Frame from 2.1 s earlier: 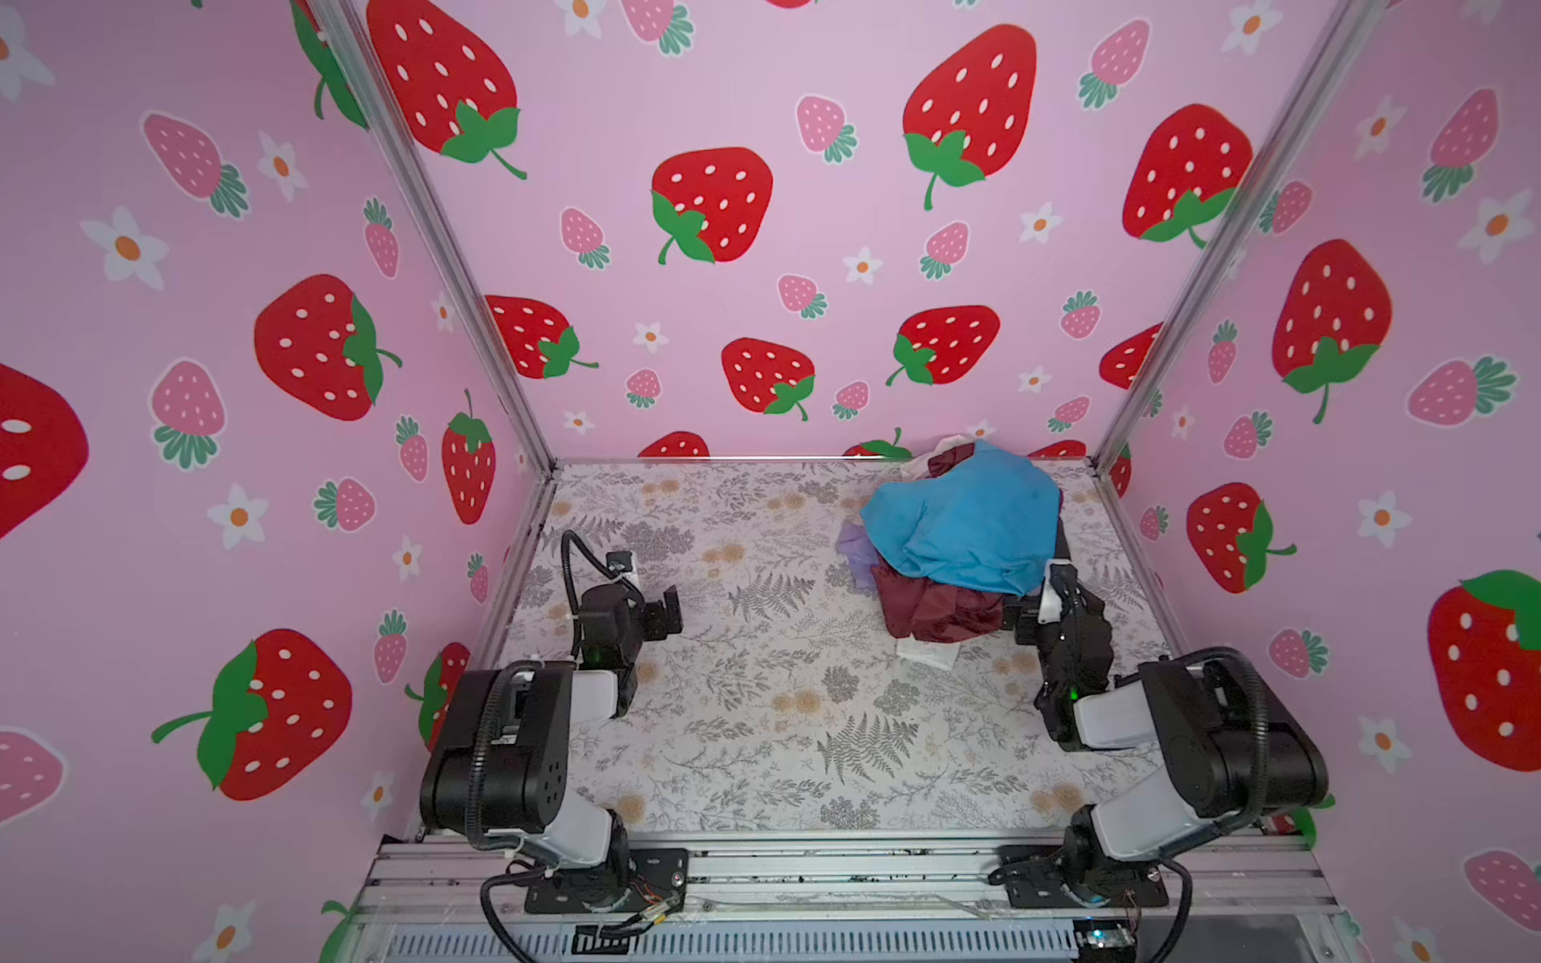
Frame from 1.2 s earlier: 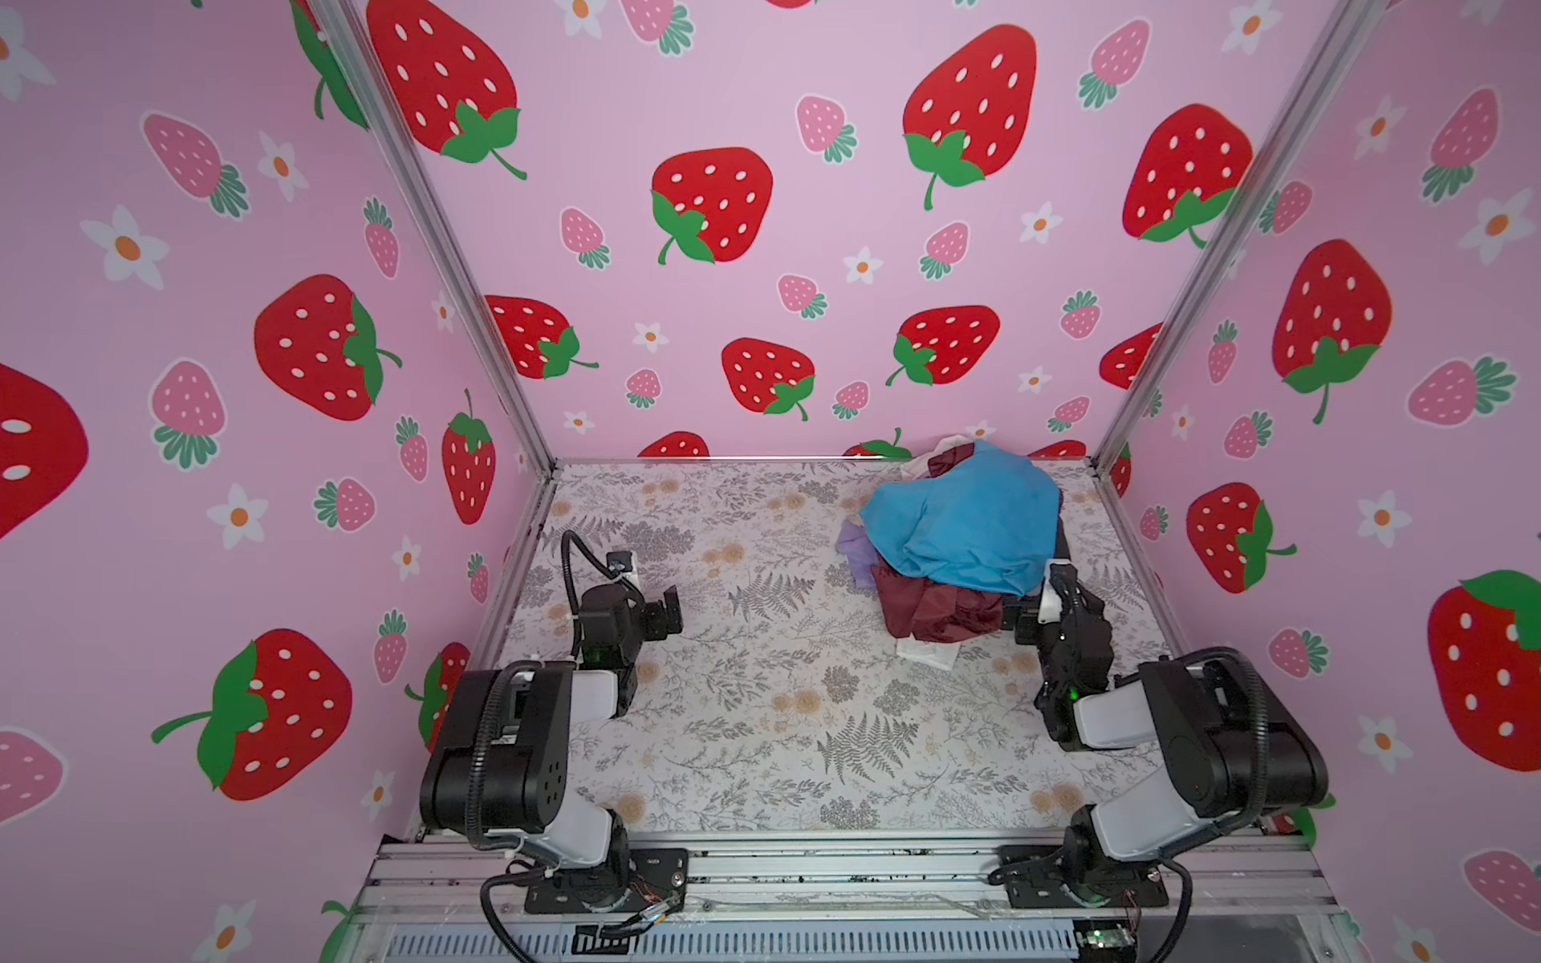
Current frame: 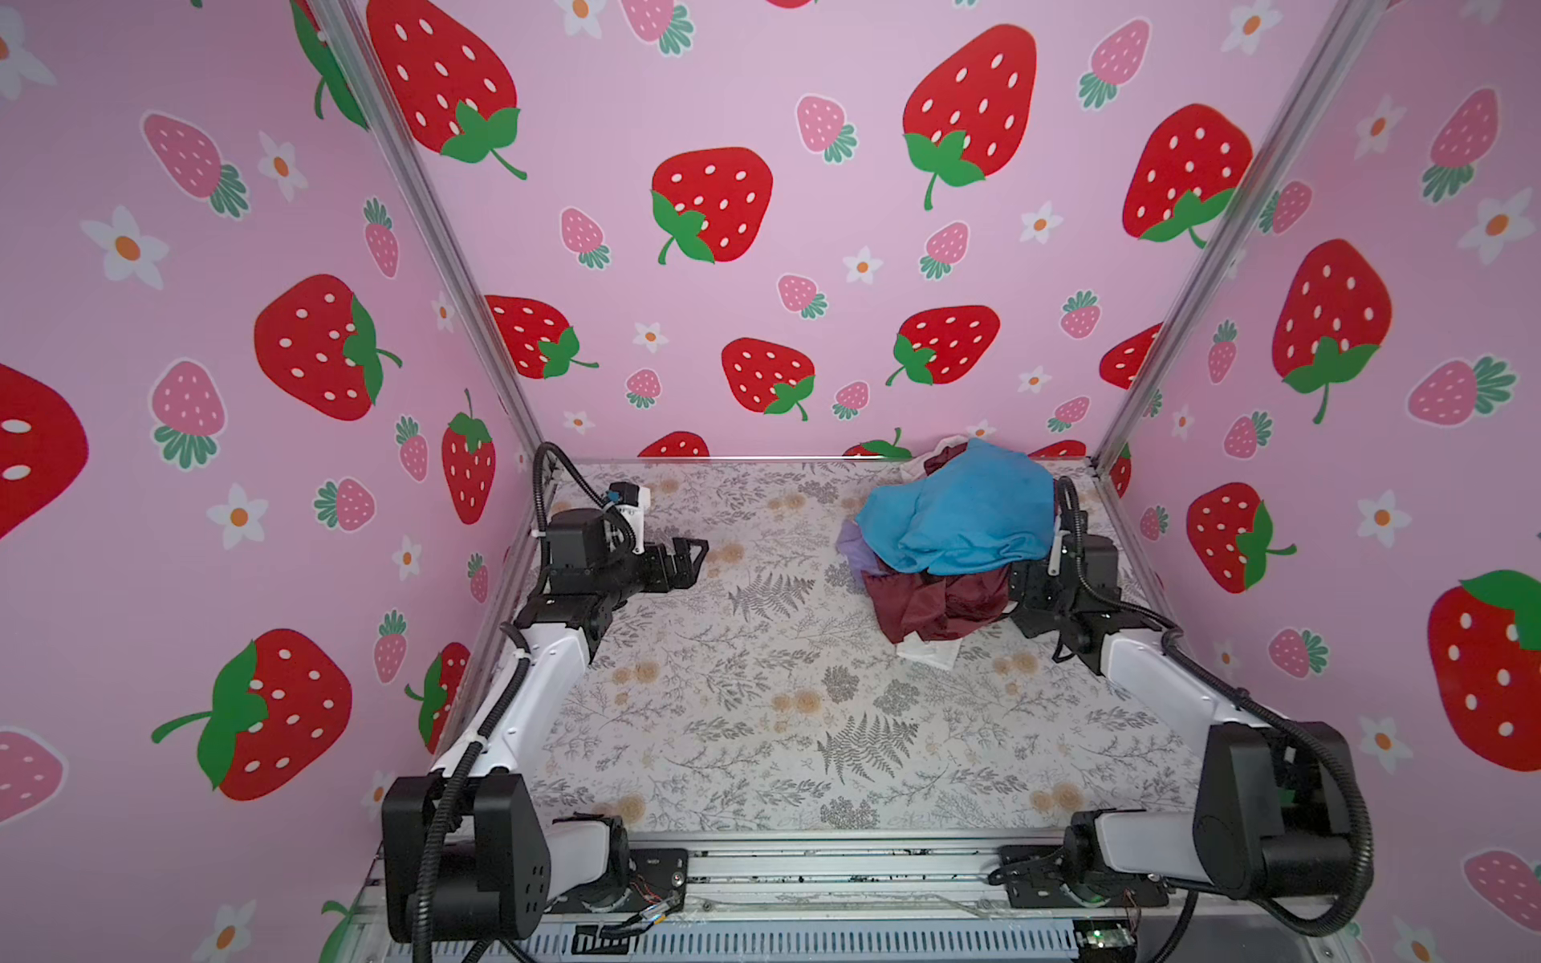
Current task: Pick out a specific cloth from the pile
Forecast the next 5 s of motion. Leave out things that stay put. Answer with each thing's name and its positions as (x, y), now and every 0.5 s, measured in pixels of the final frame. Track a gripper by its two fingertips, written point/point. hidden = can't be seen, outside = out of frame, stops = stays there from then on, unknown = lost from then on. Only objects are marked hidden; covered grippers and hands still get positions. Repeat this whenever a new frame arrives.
maroon cloth: (958, 559) (958, 559) (958, 559) (958, 559) (958, 559) (958, 559) (961, 556) (971, 545) (982, 530) (991, 518) (1007, 522)
blue cloth: (966, 513) (966, 515) (966, 515) (966, 515) (966, 515) (964, 514) (955, 508) (935, 504) (907, 512) (877, 524) (844, 532)
left gripper: (708, 544)/(667, 539) (758, 597)/(730, 578) (782, 627)/(762, 604) (789, 635)/(770, 612) stops
right gripper: (1009, 573)/(1043, 561) (1004, 592)/(1030, 578) (982, 608)/(1002, 590) (969, 610)/(988, 592) (973, 609)/(985, 598) (980, 605)/(986, 598) (991, 585)/(997, 578) (1021, 555)/(1028, 548) (1058, 539)/(1067, 531) (1092, 534)/(1101, 524) (1118, 527)/(1127, 517)

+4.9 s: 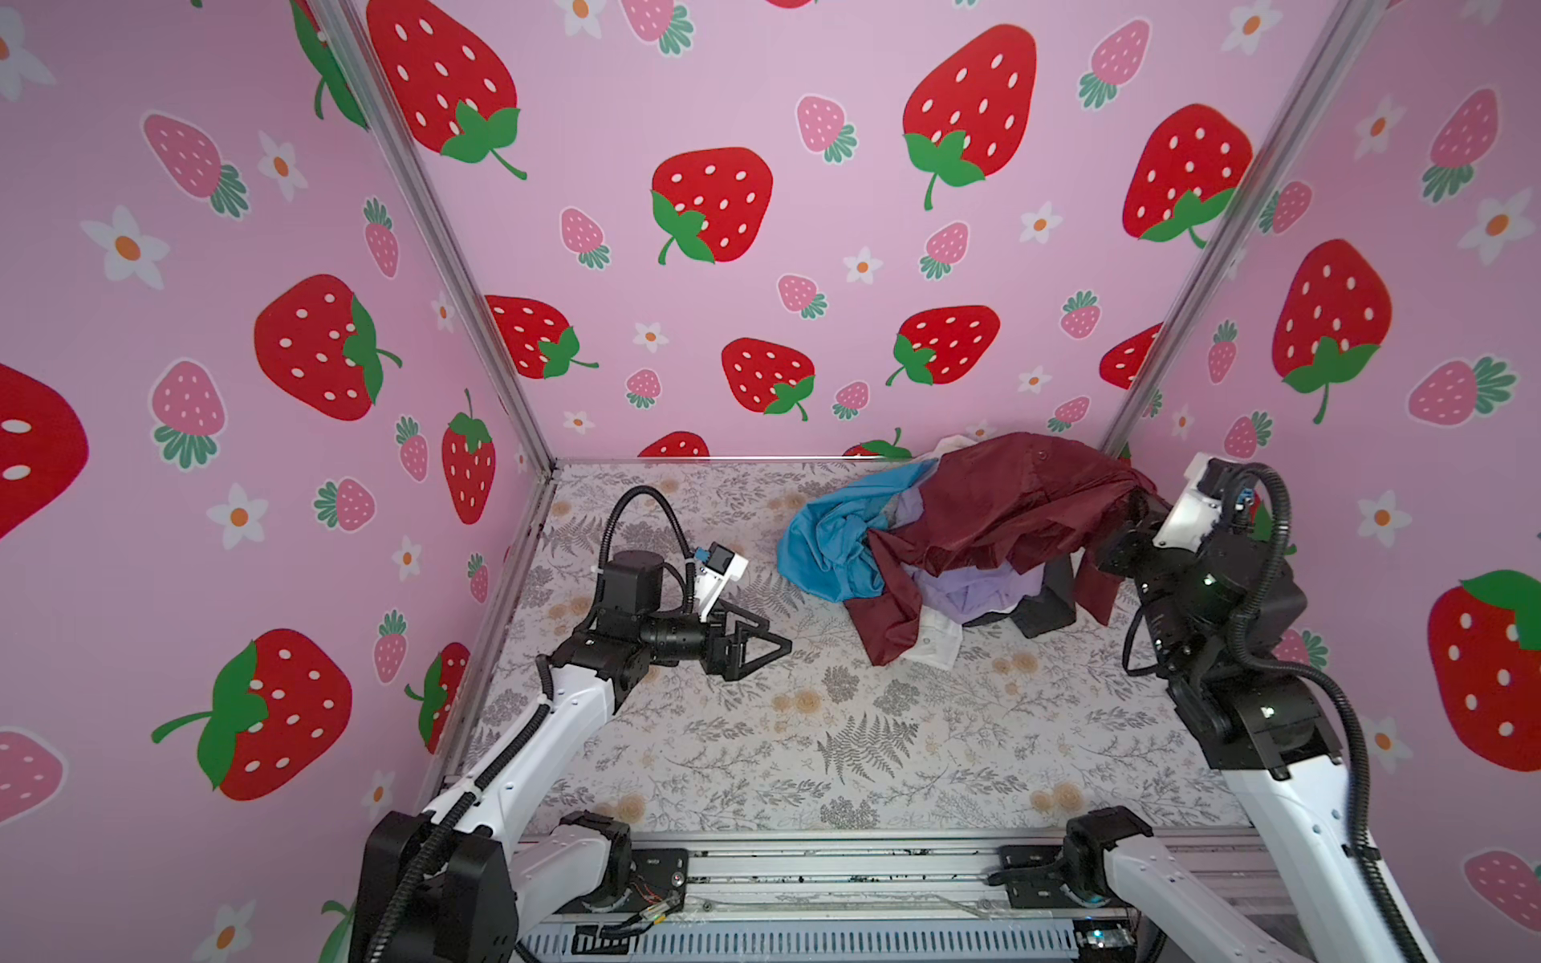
maroon cloth: (1002, 518) (1040, 549) (1000, 559) (849, 601) (735, 597) (741, 627) (732, 632) (719, 638) (700, 638) (658, 609) (637, 593)
right gripper: (1115, 527)/(1124, 518) (1136, 525)/(1146, 515) (1058, 480)/(1065, 471) (806, 484)/(811, 477) (680, 484)/(685, 477) (710, 568)/(715, 561) (764, 602)/(768, 595) (762, 640)/(767, 633) (725, 646)/(730, 638) (693, 605)/(698, 598) (678, 582)/(682, 574)

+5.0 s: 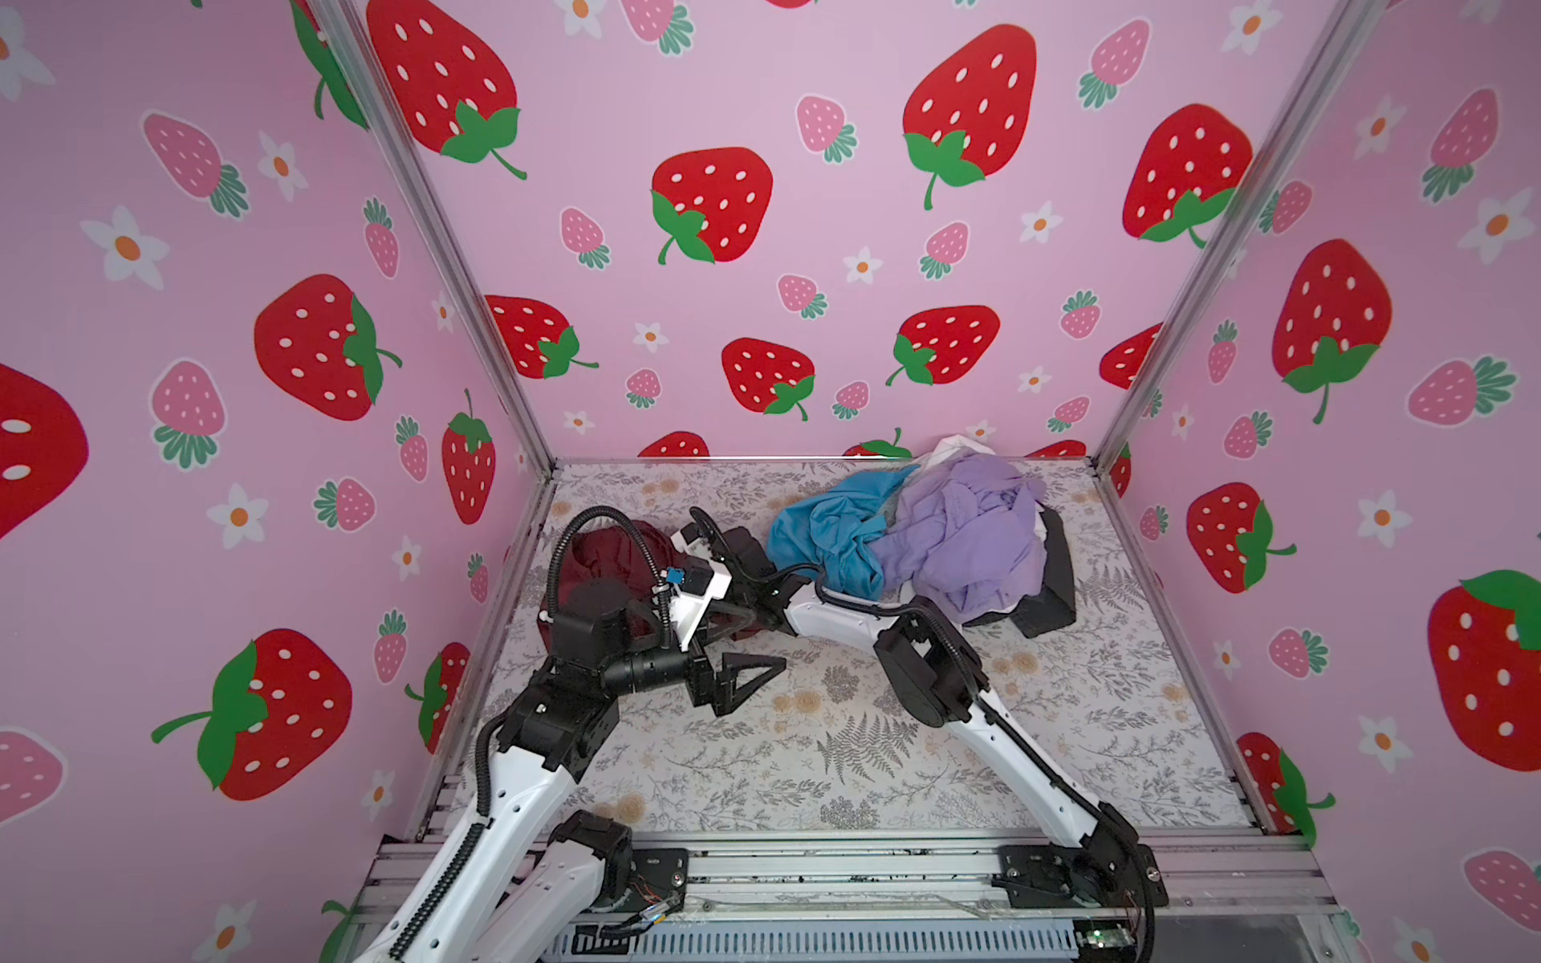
left gripper: (785, 662)/(756, 616) (785, 663)/(756, 616) (788, 666)/(757, 621) (791, 667)/(760, 626) (792, 667)/(761, 628) (792, 667)/(761, 628) (791, 668)/(760, 628) (790, 669)/(758, 628) (790, 672)/(756, 628) (787, 657)/(751, 636) (713, 619)/(667, 612)
right gripper: (677, 580)/(681, 573) (693, 594)/(701, 572) (725, 620)/(734, 594) (757, 637)/(768, 611) (761, 628)/(772, 604) (747, 610)/(756, 593) (734, 613)/(739, 606) (710, 628)/(715, 621) (720, 631)/(727, 609) (843, 566)/(862, 547) (1011, 575)/(1050, 563)

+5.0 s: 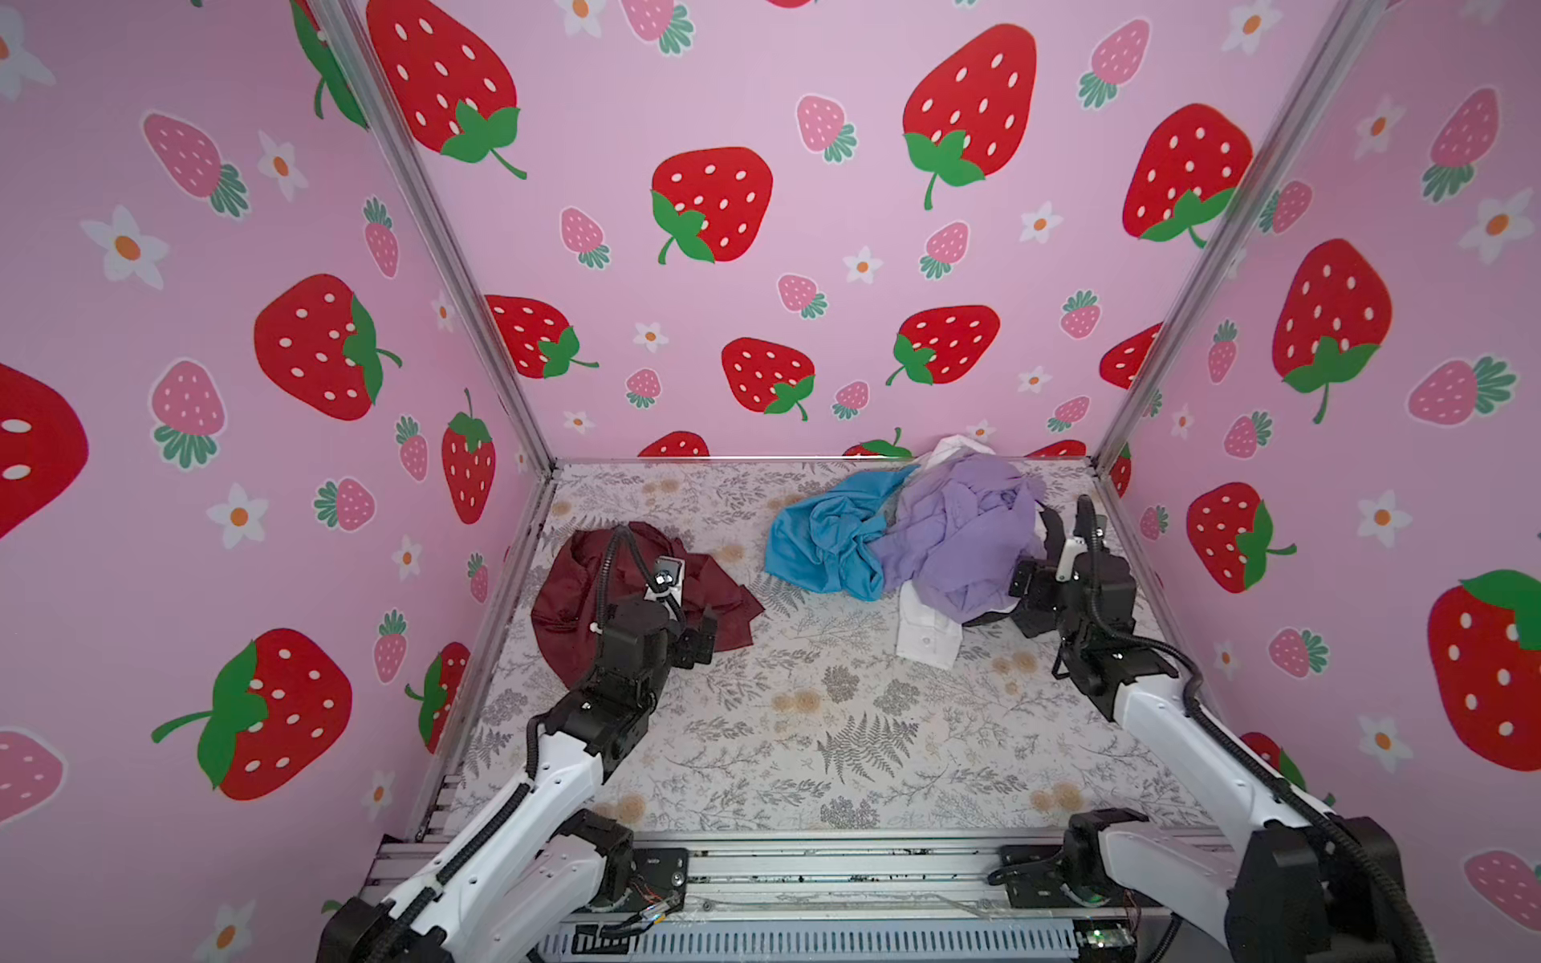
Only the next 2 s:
left gripper: (713, 619)/(667, 612) (669, 616)/(612, 612) (664, 610)/(605, 607) (661, 604)/(604, 602) (670, 590)/(614, 588)
right gripper: (1011, 575)/(1050, 563) (1021, 604)/(1074, 597) stops

